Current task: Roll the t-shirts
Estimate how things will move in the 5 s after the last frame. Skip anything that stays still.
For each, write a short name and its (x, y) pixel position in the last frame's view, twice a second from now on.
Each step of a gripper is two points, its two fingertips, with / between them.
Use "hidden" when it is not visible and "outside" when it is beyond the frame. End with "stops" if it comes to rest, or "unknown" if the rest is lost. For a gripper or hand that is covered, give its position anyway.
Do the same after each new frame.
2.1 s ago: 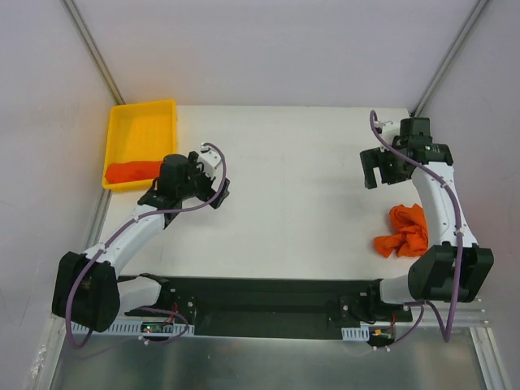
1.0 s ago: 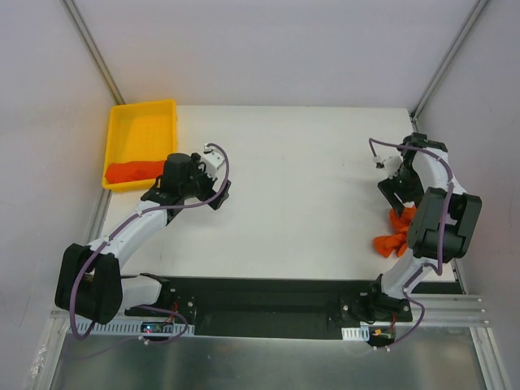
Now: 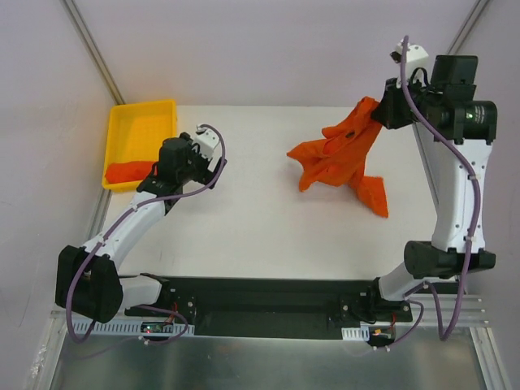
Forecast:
orange t-shirt: (344, 158) (342, 170) (349, 202) (349, 206) (337, 189) (327, 178) (327, 198) (331, 204) stops
robot's left gripper: (193, 153)/(219, 170) (195, 152)/(219, 170) (198, 158)/(222, 175) (201, 163)/(224, 180) (200, 163)/(223, 181) (199, 163)/(222, 181) (202, 162)/(224, 179) (203, 165)/(225, 181) (197, 177)/(220, 194) (196, 179)/(218, 197) (238, 165)/(257, 175)
robot's right gripper: (372, 116)/(373, 116) (377, 170)/(378, 170) (392, 191)/(406, 189) (363, 217)/(375, 210) (351, 201)/(351, 201) (334, 149)/(335, 149) (341, 221)/(345, 208) (352, 209)/(364, 202) (354, 195)/(366, 190) (358, 197)/(360, 196) (376, 185)/(376, 185)

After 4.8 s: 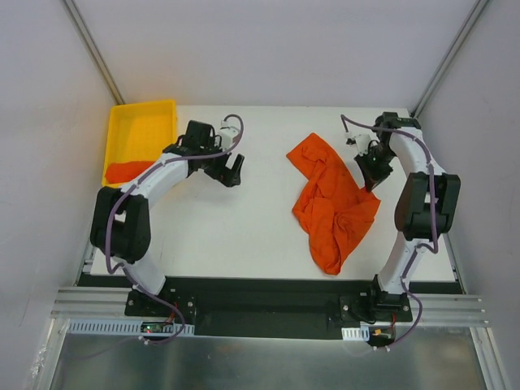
orange t-shirt: (331, 203) (333, 203) (334, 203) (316, 204) (302, 207) (300, 208) (299, 208) (298, 208) (292, 210) (286, 211) (281, 213)
robot's left gripper: (220, 169)/(240, 182) (267, 164)/(285, 172) (297, 178)/(314, 186) (287, 193)/(288, 193) (220, 223)/(235, 229) (229, 157)/(245, 163) (248, 175)/(261, 183) (244, 178)/(256, 184) (235, 181)/(236, 182) (189, 215)/(201, 219) (209, 177)/(220, 181)
robot's right gripper: (368, 191)/(368, 191) (384, 189)/(384, 189) (382, 193)/(382, 193) (386, 192)/(387, 192) (394, 185)/(395, 185) (385, 185)/(385, 185) (381, 182)/(381, 182) stops

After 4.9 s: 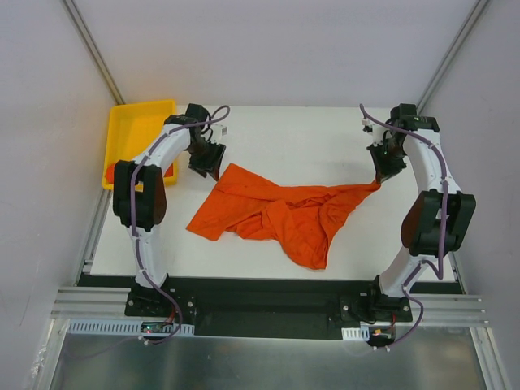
orange t-shirt: (281, 213) (281, 213) (281, 213) (281, 214) (281, 214) (281, 213) (284, 178) (293, 143) (305, 152) (301, 201) (295, 246)
robot's left gripper: (206, 176)/(217, 179) (213, 171)/(217, 182) (223, 174)/(221, 185) (220, 179)/(218, 186) (218, 183)/(216, 187) (219, 187)/(219, 189) (210, 134)/(210, 135) (190, 98)/(191, 99) (153, 91)/(154, 92) (123, 105)/(125, 107) (203, 157)/(203, 158)
robot's right gripper: (378, 182)/(378, 182) (378, 184)/(378, 184) (378, 187)/(378, 187) (378, 187)/(378, 187) (378, 187)/(378, 187) (373, 184)/(373, 184) (401, 124)/(401, 124) (416, 92)/(416, 92) (448, 90)/(448, 90) outside (386, 148)/(386, 148)

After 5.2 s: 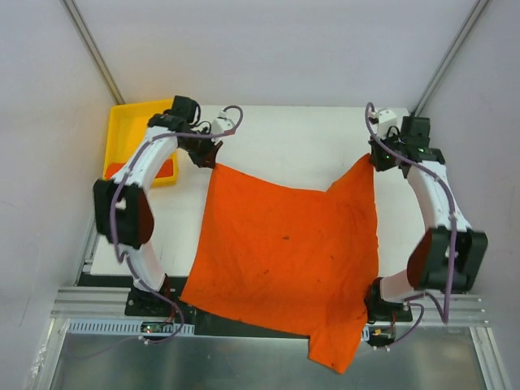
orange t-shirt: (291, 255) (297, 204) (297, 188) (299, 172) (307, 161) (301, 214) (295, 238) (283, 235) (281, 217) (287, 185) (286, 190)
robot's left gripper: (214, 165)/(215, 166) (217, 133)/(217, 134) (215, 134)/(216, 134) (212, 96)/(214, 97) (183, 121)/(184, 122) (139, 146)/(141, 147) (176, 136)/(178, 138) (207, 153)/(207, 154) (204, 140)/(204, 141) (206, 133)/(207, 134) (208, 143)/(209, 144)
robot's right gripper: (370, 160)/(370, 160) (365, 123)/(365, 123) (359, 117)/(359, 117) (389, 78)/(389, 78) (419, 111)/(419, 111) (475, 170)/(475, 170) (436, 135)/(436, 135) (365, 152)/(365, 152) (355, 131)/(355, 131) (358, 118)/(358, 118) (359, 140)/(359, 140)

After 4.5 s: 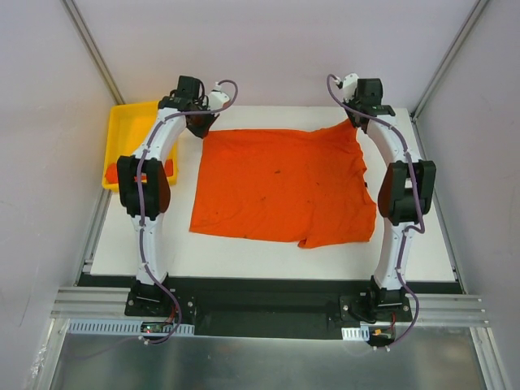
orange t-shirt: (287, 185) (286, 190) (286, 194) (286, 195) (286, 198) (287, 203) stops
robot's left gripper: (206, 133)/(207, 134) (208, 143)/(208, 144) (203, 142)/(204, 143) (202, 141)/(203, 142) (199, 148)/(200, 150) (201, 171)/(201, 172) (198, 170)/(198, 171) (192, 183)/(191, 186) (196, 142)/(201, 150) (202, 163)/(206, 167) (203, 169)/(206, 173)
robot's right gripper: (358, 118)/(358, 118) (359, 140)/(359, 140) (367, 143)/(367, 143) (369, 149)/(369, 149) (371, 158)/(371, 158) (367, 187)/(367, 187) (365, 196)/(365, 196) (359, 209)/(361, 207) (369, 167)/(381, 165) (371, 184)/(379, 183) (367, 190)/(373, 189)

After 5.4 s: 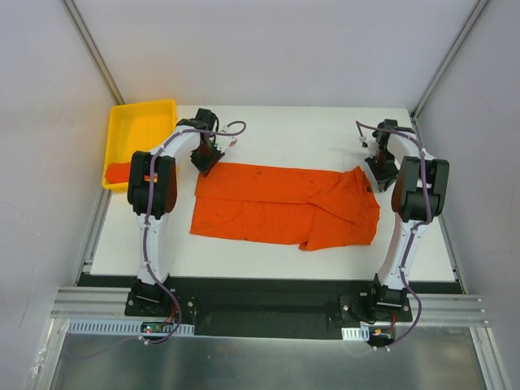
orange t-shirt: (288, 206) (288, 206) (288, 206) (288, 206) (288, 206) (288, 206) (288, 206) (294, 205) (298, 203) stops
robot's left gripper: (203, 172)/(206, 175) (207, 160)/(210, 163) (206, 162)/(209, 164) (205, 162)/(208, 164) (206, 158)/(209, 160) (206, 158)/(209, 161) (205, 159)/(208, 162) (202, 166)/(203, 167) (203, 161)/(208, 165) (210, 158)/(218, 163) (217, 159)/(218, 159)
robot's right gripper: (381, 190)/(384, 189) (375, 168)/(379, 167) (363, 175)/(366, 173) (378, 168)/(380, 167) (357, 158)/(366, 155) (352, 175)/(359, 173) (357, 176)/(364, 174) (370, 176)/(370, 176) (369, 176)/(375, 176) (370, 176)/(375, 176) (372, 178)/(373, 178)

